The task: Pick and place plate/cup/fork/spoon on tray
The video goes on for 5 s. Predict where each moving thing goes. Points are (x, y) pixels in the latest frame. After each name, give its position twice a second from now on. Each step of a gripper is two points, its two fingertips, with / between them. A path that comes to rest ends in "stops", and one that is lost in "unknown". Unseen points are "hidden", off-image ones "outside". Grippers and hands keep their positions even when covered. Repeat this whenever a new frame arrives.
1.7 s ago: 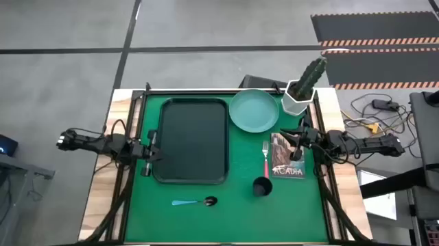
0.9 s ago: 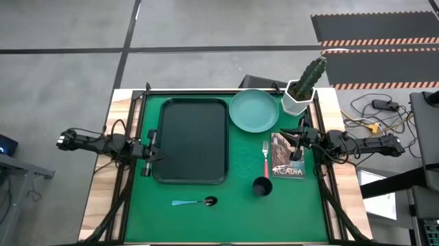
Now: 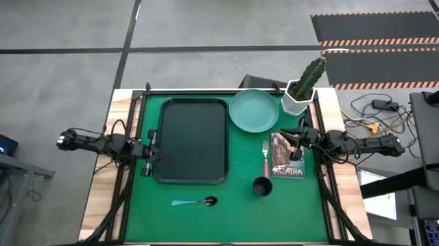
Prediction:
left gripper: (169, 156)/(169, 157) (169, 156)/(169, 157) (169, 156)/(169, 157) (168, 154)/(168, 155) (164, 150)/(164, 151) (161, 148)/(161, 149) (157, 145)/(157, 146) (158, 140)/(158, 142) (158, 138)/(158, 139) (157, 134)/(157, 135) (157, 132)/(157, 133)
right gripper: (280, 129)/(279, 132) (280, 129)/(279, 132) (280, 129)/(279, 132) (280, 129)/(279, 132) (280, 129)/(279, 132) (280, 128)/(280, 131) (282, 125)/(281, 127) (285, 119)/(285, 122) (266, 114)/(265, 117) (251, 110)/(248, 114) (248, 114)/(244, 123)

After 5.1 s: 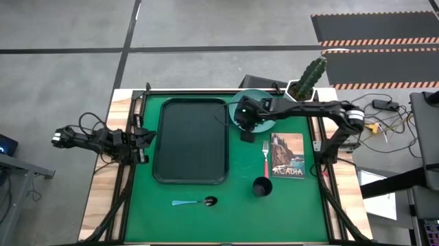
teal plate: (254, 111) (254, 111) (254, 111) (256, 107) (238, 107) (215, 108) (199, 112) (192, 119) stops
right gripper: (248, 115)/(244, 125) (248, 119)/(244, 130) (247, 124)/(245, 130) (247, 122)/(246, 125) (235, 123)/(234, 126) (219, 125)/(218, 128) (206, 129)/(206, 132) (199, 137)/(199, 140) stops

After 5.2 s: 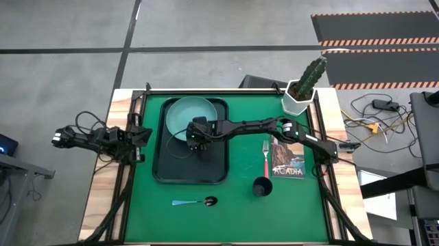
left gripper: (153, 129)/(153, 131) (153, 129)/(153, 131) (153, 129)/(153, 131) (153, 129)/(153, 131) (155, 130)/(155, 131) (159, 132)/(159, 133) (163, 134)/(163, 135) (184, 137)/(184, 139) (233, 154)/(233, 156) (247, 168)/(246, 173) (261, 182)/(259, 190)
right gripper: (198, 136)/(199, 140) (197, 133)/(200, 144) (201, 135)/(204, 146) (204, 136)/(207, 147) (215, 141)/(217, 152) (235, 153)/(236, 161) (255, 164)/(256, 169) (268, 154)/(268, 159) (280, 148)/(281, 152) (290, 142)/(291, 148) (300, 137)/(301, 143)

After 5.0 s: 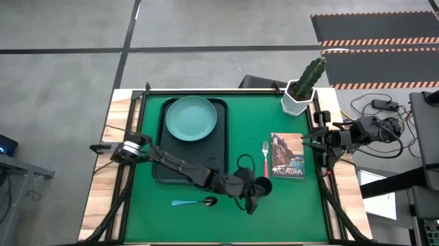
black cup: (262, 187) (262, 187) (262, 187) (261, 187) (256, 186) (243, 178) (211, 172) (183, 167) (170, 161) stops
left gripper: (261, 182)/(259, 190) (262, 179)/(259, 190) (261, 177)/(259, 189) (256, 180)/(256, 186) (249, 181)/(250, 183) (237, 173)/(237, 175) (204, 168)/(205, 170) (175, 163)/(177, 165) (163, 157)/(164, 159) stops

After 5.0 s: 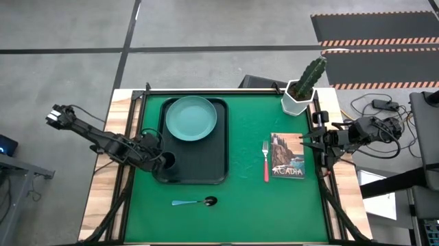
left gripper: (160, 156)/(161, 159) (158, 153)/(165, 161) (162, 146)/(165, 156) (178, 137)/(180, 142) (189, 139)/(191, 145) (186, 137)/(189, 143) (174, 157)/(174, 164) (179, 151)/(179, 157) (179, 145)/(180, 149) stops
right gripper: (298, 137)/(299, 143) (298, 137)/(299, 143) (297, 138)/(298, 144) (272, 152)/(274, 156) (270, 155)/(270, 161) (265, 159)/(274, 162) (263, 160)/(273, 162) stops

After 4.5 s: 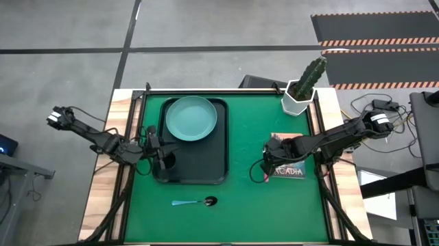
fork with pink handle: (265, 161) (264, 161) (263, 161) (263, 162) (263, 163) (259, 158) (231, 150) (213, 149) (203, 149) stops
left gripper: (178, 142)/(179, 147) (178, 142)/(179, 147) (178, 142)/(179, 147) (178, 142)/(179, 147) (178, 142)/(179, 147) (178, 139)/(180, 143) (171, 124)/(174, 130) stops
right gripper: (263, 160)/(273, 162) (262, 160)/(272, 162) (261, 160)/(271, 163) (259, 162)/(269, 163) (263, 164)/(265, 163) (260, 161)/(262, 159) (234, 152)/(235, 150) (217, 150)/(217, 148) (207, 149)/(207, 147) stops

